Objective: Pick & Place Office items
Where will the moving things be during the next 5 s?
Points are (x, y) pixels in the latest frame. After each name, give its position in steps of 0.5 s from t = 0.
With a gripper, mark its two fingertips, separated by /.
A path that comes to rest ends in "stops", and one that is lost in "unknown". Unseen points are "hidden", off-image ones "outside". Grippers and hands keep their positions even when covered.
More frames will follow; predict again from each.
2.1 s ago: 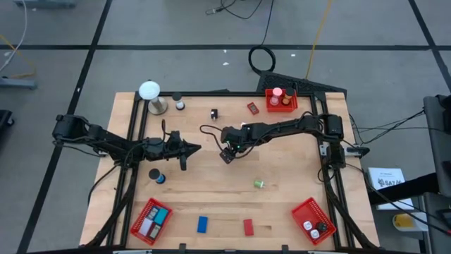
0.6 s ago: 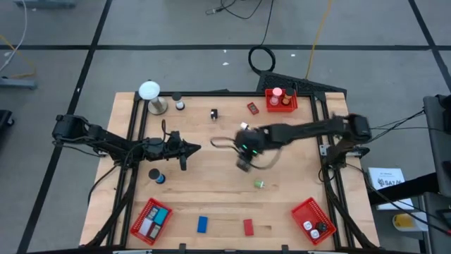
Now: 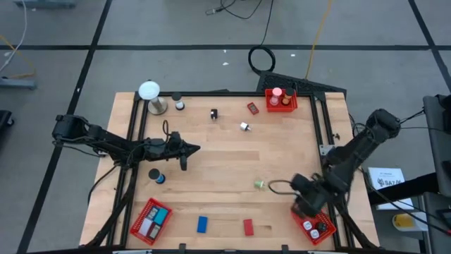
robot's right gripper: (298, 203)/(301, 198) (314, 218)/(317, 213) (314, 220)/(317, 216) (317, 223)/(321, 217) (319, 227)/(324, 221) (312, 222)/(317, 218) (311, 214)/(317, 210) (309, 213)/(315, 209) (309, 213)/(314, 210) stops

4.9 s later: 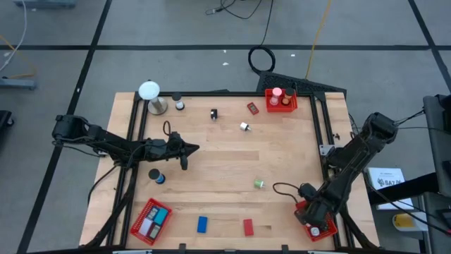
robot's right gripper: (312, 214)/(313, 213) (291, 182)/(292, 181) (260, 150)/(261, 149) (260, 144)/(261, 143) (258, 148)/(261, 144) (263, 145)/(267, 142) (257, 149)/(266, 145) (256, 150)/(265, 147) (258, 150)/(263, 148) (283, 170)/(288, 168) (314, 200)/(319, 195)

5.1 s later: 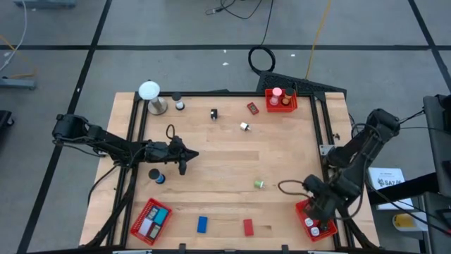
robot's left gripper: (199, 154)/(199, 155) (199, 154)/(199, 155) (199, 154)/(199, 155) (199, 154)/(199, 155) (199, 154)/(199, 155) (199, 154)/(199, 155) (199, 154)/(199, 155) (199, 153)/(200, 153) (197, 139)/(197, 139) (198, 143)/(198, 144) (194, 160)/(194, 160)
robot's right gripper: (315, 203)/(319, 199) (314, 212)/(318, 207) (316, 214)/(319, 210) (316, 218)/(319, 213) (315, 220)/(319, 214) (316, 223)/(321, 215) (318, 220)/(320, 217) (317, 208)/(317, 207) (271, 160)/(272, 159) (247, 137)/(247, 137) (250, 142)/(250, 141)

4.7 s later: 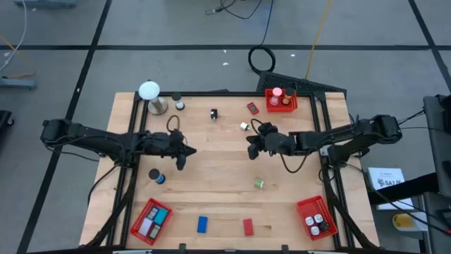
robot's left gripper: (197, 151)/(197, 151) (199, 171)/(200, 171) (202, 203)/(203, 204) (198, 232)/(205, 232) (196, 222)/(209, 222) (195, 224)/(206, 224) (195, 221)/(202, 222) (161, 216)/(169, 219) (147, 222)/(154, 224) (150, 224)/(157, 227) (148, 227)/(154, 230)
robot's right gripper: (246, 138)/(247, 138) (250, 141)/(251, 141) (250, 139)/(251, 138) (253, 145)/(253, 145) (254, 147)/(254, 146) (253, 146)/(254, 145) (254, 145)/(254, 144) (253, 145)/(254, 144) (249, 142)/(249, 142) stops

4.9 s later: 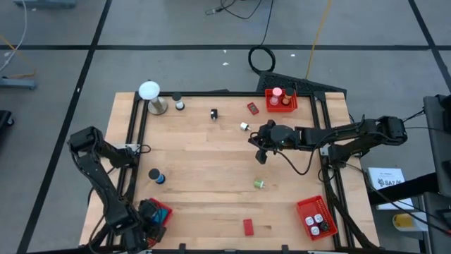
robot's left gripper: (148, 227)/(155, 230) (149, 228)/(156, 231) (157, 227)/(164, 232) (189, 166)/(189, 167) (198, 146)/(198, 146) (197, 137)/(197, 138) (199, 141)/(199, 141) (202, 141)/(202, 141) (203, 144)/(203, 145) (203, 148)/(203, 149) (203, 152)/(204, 152)
robot's right gripper: (248, 140)/(248, 140) (248, 140)/(248, 139) (248, 140)/(248, 139) (247, 135)/(247, 134) (253, 128)/(253, 128) (253, 130)/(253, 130) (264, 166)/(268, 161) (265, 187)/(269, 179) (263, 188)/(265, 180) (260, 189)/(262, 183) (259, 190)/(261, 184)

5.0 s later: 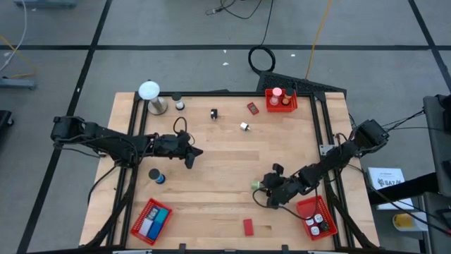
green plug adapter: (257, 186) (258, 187) (259, 188) hidden (287, 175) (286, 174) (286, 173) (286, 173) hidden hidden hidden
robot's left gripper: (203, 152)/(204, 152) (203, 152)/(203, 152) (203, 153)/(203, 153) (203, 151)/(203, 152) (203, 151)/(203, 151) (203, 151)/(203, 151) (203, 151)/(203, 151) (203, 151)/(203, 151) (203, 147)/(203, 147) (211, 144)/(211, 145) (216, 155)/(216, 155)
robot's right gripper: (259, 190)/(261, 184) (260, 189)/(260, 185) (265, 192)/(266, 190) (287, 181)/(289, 181) (289, 176)/(291, 175) (287, 174)/(290, 172) (286, 173)/(293, 169) (278, 162)/(282, 158) (259, 158)/(259, 158) (269, 160)/(269, 160) (281, 176)/(283, 171)

